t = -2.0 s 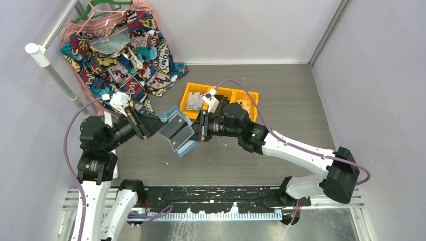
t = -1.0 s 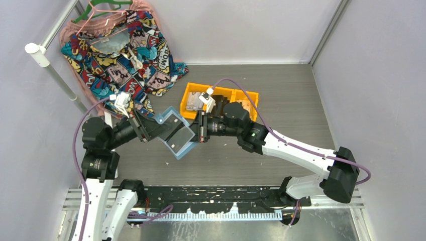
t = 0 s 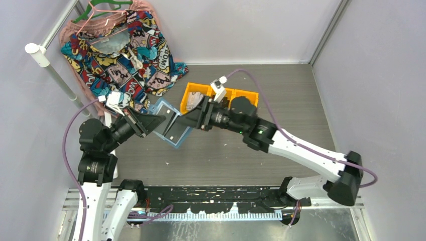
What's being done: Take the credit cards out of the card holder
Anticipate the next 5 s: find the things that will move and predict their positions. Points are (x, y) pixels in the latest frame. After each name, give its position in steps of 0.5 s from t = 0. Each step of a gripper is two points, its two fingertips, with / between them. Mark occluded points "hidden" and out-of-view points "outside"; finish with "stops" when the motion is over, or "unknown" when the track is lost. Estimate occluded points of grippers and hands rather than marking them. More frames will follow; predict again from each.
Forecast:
blue card holder: (171, 123) (171, 122) (171, 122) (171, 121) (171, 121) (171, 121) (171, 121) (170, 120) (170, 123) (173, 130) (174, 137)
black credit card: (166, 118) (167, 117) (167, 117) (166, 116) (167, 117) (169, 119) (170, 119) (195, 110) (219, 104) stops
black credit card: (176, 130) (177, 130) (178, 130) (177, 129) (178, 129) (177, 130) (178, 130) (177, 127) (178, 129) (179, 139) (177, 147)
robot's left gripper: (163, 115)/(164, 115) (167, 114)/(167, 114) (167, 115)/(168, 114) (165, 111)/(165, 111) (168, 116)/(168, 114) (169, 115)/(169, 114) (168, 114)/(169, 114) (164, 113)/(165, 112) (169, 118)/(170, 118) (171, 125)/(172, 125) (172, 132)/(173, 133)
robot's right gripper: (177, 119)/(182, 120) (172, 121)/(175, 123) (171, 120)/(174, 122) (168, 119)/(169, 120) (171, 120)/(171, 120) (178, 124)/(178, 124) (174, 120)/(174, 121) (196, 120)/(196, 120) (223, 103)/(223, 103) (218, 106)/(219, 106) (204, 92)/(218, 93)

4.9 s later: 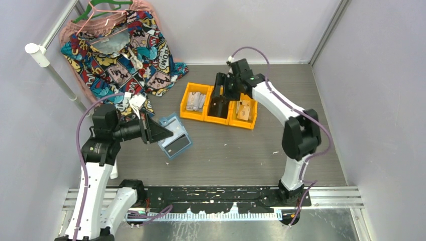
blue card holder: (173, 136) (174, 140) (174, 145) (171, 138) (172, 137) (174, 132) (176, 126) (177, 127) (177, 134) (178, 139) (182, 139)
black credit card: (177, 145) (177, 151) (176, 156) (173, 149) (170, 149) (169, 142) (168, 131) (167, 131) (167, 136) (168, 139) (171, 138)
robot's left gripper: (172, 131)/(173, 132) (174, 137)/(174, 138) (173, 142)/(173, 145) (173, 137)/(173, 140) (174, 136)/(174, 136) (171, 140)/(173, 146) (172, 135)/(173, 139) (173, 127)/(173, 127) (171, 128)/(172, 128) (172, 142)/(172, 143) (171, 141)/(172, 147)
robot's right gripper: (211, 98)/(224, 100) (178, 134)/(182, 125) (176, 141)/(176, 141) (182, 129)/(182, 128) (175, 131)/(180, 126) (178, 137)/(179, 136) (185, 124)/(186, 123) (185, 127)/(186, 126) (187, 113)/(196, 109) (178, 139)/(185, 127) (184, 136)/(184, 136)

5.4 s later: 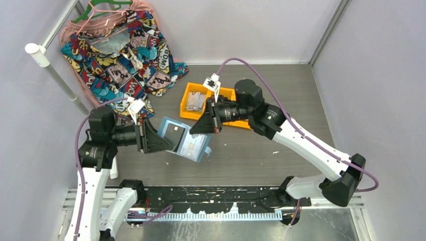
blue card holder: (184, 139) (182, 135) (179, 130) (178, 127) (175, 124) (175, 124) (174, 126) (174, 127) (173, 124) stops
black credit card: (173, 136) (172, 133) (171, 129) (171, 126) (170, 124) (168, 123) (167, 124) (170, 125) (171, 123) (173, 123) (176, 123)
robot's left gripper: (173, 142)/(173, 144) (174, 134)/(174, 135) (171, 127)/(172, 128) (172, 126)/(172, 126) (171, 122)/(172, 122) (173, 125)/(174, 125) (173, 128)/(173, 128) (173, 129)/(173, 130) (173, 126)/(173, 126) stops
robot's right gripper: (190, 131)/(190, 130) (190, 123)/(194, 120) (180, 125)/(183, 123) (177, 132)/(180, 132) (173, 128)/(174, 130) (174, 123)/(174, 124) (173, 121)/(173, 122) (175, 121)/(175, 121) (179, 123)/(178, 125) (176, 125)/(176, 126) (177, 128)/(176, 128)

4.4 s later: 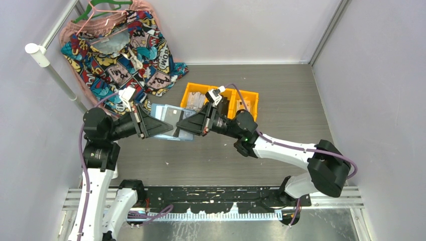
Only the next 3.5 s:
blue card holder: (172, 123) (174, 123) (175, 124) (180, 134) (186, 156) (185, 165) (185, 168) (185, 168)
black credit card: (173, 123) (176, 123) (184, 123) (210, 112) (221, 106) stops
robot's left gripper: (173, 125)/(173, 125) (173, 125)/(173, 125) (173, 124)/(173, 124) (172, 124)/(173, 125) (179, 136)/(181, 138) (171, 131)/(180, 144) (143, 116)/(160, 119) (139, 122)/(156, 122)
robot's right gripper: (176, 124)/(176, 125) (176, 128)/(176, 128) (186, 129)/(186, 129) (221, 109)/(221, 109) (220, 108)/(220, 108) (217, 104)/(228, 107) (266, 106)/(287, 113) (292, 119)/(309, 130)

